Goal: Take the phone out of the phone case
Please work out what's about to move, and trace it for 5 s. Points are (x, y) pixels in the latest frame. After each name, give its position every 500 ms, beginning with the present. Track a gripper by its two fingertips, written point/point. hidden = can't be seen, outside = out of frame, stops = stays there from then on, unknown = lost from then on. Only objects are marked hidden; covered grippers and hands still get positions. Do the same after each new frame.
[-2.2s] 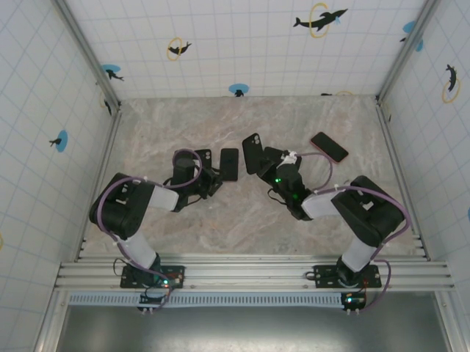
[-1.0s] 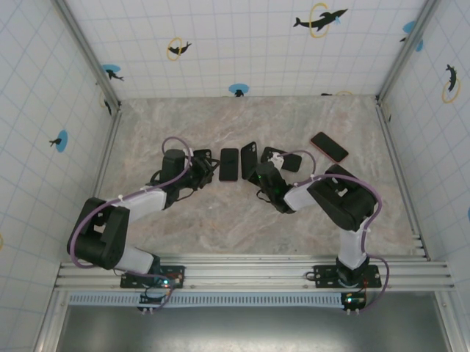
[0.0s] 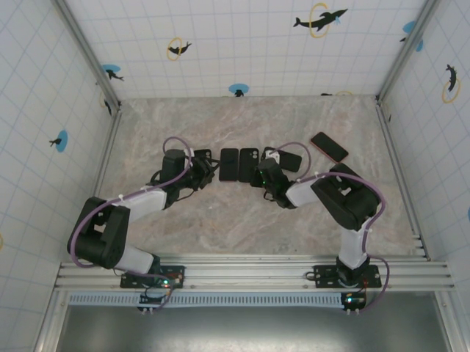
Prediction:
robot's left gripper: (214, 173)/(220, 163) (214, 172)/(221, 161) (217, 167)/(224, 156) (220, 165)/(227, 155) (221, 164)/(229, 153) (222, 164)/(229, 153) (222, 164)/(229, 153) (223, 165)/(230, 154) (227, 163)/(234, 152) (248, 153)/(256, 145) (260, 148)/(266, 144)
robot's right gripper: (251, 169)/(259, 170) (257, 162)/(269, 163) (278, 155)/(296, 148) (276, 161)/(290, 146) (276, 167)/(286, 152) (276, 169)/(284, 153) (277, 168)/(284, 154) (277, 166)/(284, 154) (278, 165)/(289, 155) (275, 158)/(287, 149) (267, 160)/(278, 150)

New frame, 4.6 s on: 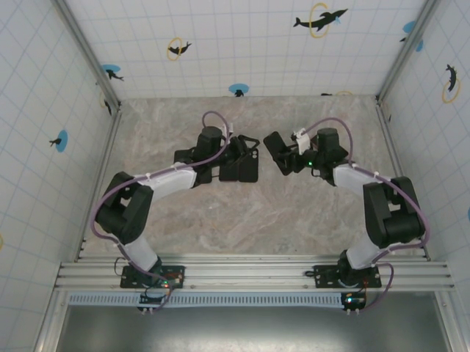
black phone: (280, 153) (273, 155) (271, 157) (268, 153) (268, 138) (272, 137) (272, 136) (272, 135) (272, 134) (270, 142) (255, 160)
black phone case: (280, 153) (273, 155) (271, 157) (268, 153) (268, 138) (272, 137) (272, 136) (272, 135) (272, 134) (270, 142) (255, 160)
robot's left gripper: (251, 150)/(259, 143) (261, 148)/(266, 144) (264, 147)/(265, 147) (259, 144)/(260, 143) (260, 126)/(261, 125) (263, 126)/(263, 125) (263, 125)/(264, 124) (262, 124)/(262, 123) (261, 126)/(261, 124) (261, 131)/(261, 131) (252, 148)/(252, 149)
robot's right gripper: (274, 158)/(286, 149) (266, 161)/(277, 151) (265, 161)/(276, 152) (274, 161)/(289, 151) (279, 166)/(286, 164) (279, 161)/(281, 160) (276, 160)/(276, 160) (276, 159)/(277, 158) (276, 160)/(277, 159) (275, 170)/(280, 165) (270, 183)/(275, 171)

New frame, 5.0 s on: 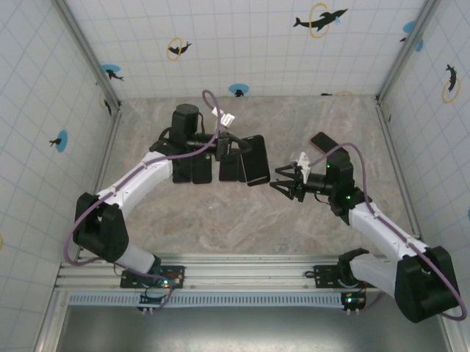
black phone: (255, 160) (249, 170) (248, 170) (247, 170) (247, 170) (249, 171) (249, 160) (251, 151) (252, 148) (253, 148) (262, 139)
black phone case: (255, 160) (249, 170) (248, 170) (247, 170) (247, 170) (249, 171) (249, 160) (251, 151) (252, 148) (253, 148) (262, 139)
robot's left gripper: (251, 148)/(252, 149) (246, 158)/(246, 159) (245, 159)/(245, 161) (245, 159)/(245, 161) (245, 157)/(245, 159) (245, 157)/(245, 158) (246, 146)/(246, 147) (243, 137)/(243, 136) (244, 136)/(244, 134) (240, 134)/(242, 126) (239, 149)/(242, 139)
robot's right gripper: (270, 183)/(275, 172) (260, 193)/(261, 186) (257, 194)/(257, 191) (256, 194)/(256, 191) (257, 186)/(257, 184) (254, 188)/(254, 182) (254, 172)/(255, 169) (259, 162)/(259, 162) (261, 158)/(261, 158) (262, 157)/(262, 158) (270, 148)/(270, 148)

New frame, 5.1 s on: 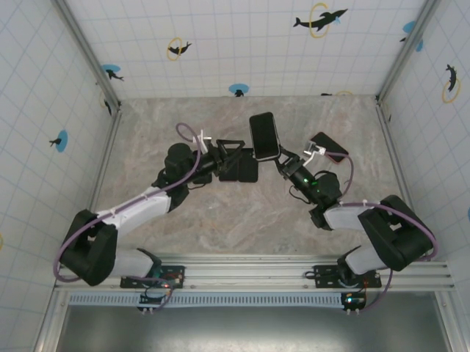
black phone: (264, 136) (267, 135) (269, 134) (269, 133) (269, 133) (274, 129) (277, 132) (275, 141) (274, 149) (275, 154) (277, 157)
black phone case: (264, 137) (267, 136) (269, 135) (269, 135) (269, 134) (274, 131) (283, 134) (292, 144) (301, 153) (305, 160) (305, 165)
robot's left gripper: (241, 153)/(244, 143) (257, 161)/(258, 151) (265, 160)/(266, 152) (267, 156)/(267, 149) (272, 145)/(271, 142) (275, 145)/(275, 144) (288, 146)/(288, 145) (275, 144)/(275, 143) (274, 159)/(275, 157) (278, 165)/(278, 164) (280, 167)/(280, 166)
robot's right gripper: (272, 146)/(272, 146) (274, 146)/(274, 146) (274, 145)/(274, 146) (274, 145)/(274, 145) (274, 145)/(274, 145) (277, 144)/(277, 144) (278, 139)/(279, 139) (296, 143)/(297, 144) (309, 156)/(309, 156) (311, 170)/(311, 170) (310, 173)/(310, 173)

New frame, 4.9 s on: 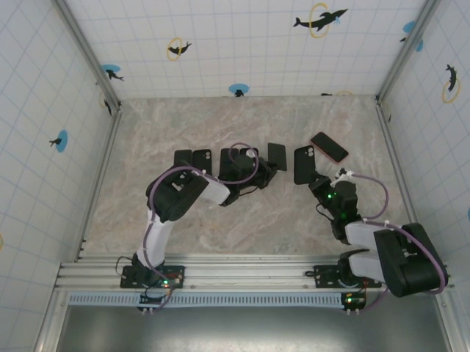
black phone case: (305, 165) (305, 167) (304, 168) (304, 169) (304, 169) (304, 169) (304, 169) (303, 168) (299, 165) (293, 161) (296, 160)
robot's left gripper: (280, 167)/(280, 165) (280, 168)/(280, 167) (278, 173)/(280, 165) (276, 176)/(278, 165) (275, 181)/(278, 169) (273, 183)/(277, 170) (273, 184)/(277, 171) (275, 180)/(279, 167) (273, 169)/(279, 156) (267, 159)/(275, 144) (262, 162)/(271, 146)
robot's right gripper: (309, 172)/(310, 173) (309, 175)/(309, 175) (309, 175)/(309, 176) (309, 176)/(309, 176) (308, 176)/(309, 176) (309, 176)/(309, 176) (308, 176)/(308, 176) (309, 176)/(309, 176) (303, 169)/(304, 169) (299, 167)/(299, 167) (301, 166)/(301, 166)

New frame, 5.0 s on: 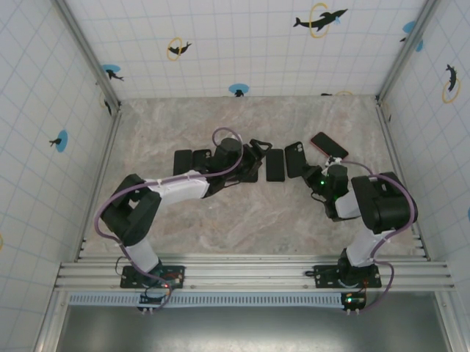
robot's right gripper: (301, 166)/(301, 166) (299, 168)/(302, 172) (298, 166)/(307, 171) (309, 150)/(325, 155) (318, 141)/(341, 139) (324, 142)/(344, 135) (318, 150)/(336, 143) (319, 155)/(334, 147) (320, 155)/(334, 147) (320, 155)/(335, 148) (322, 160)/(337, 157)

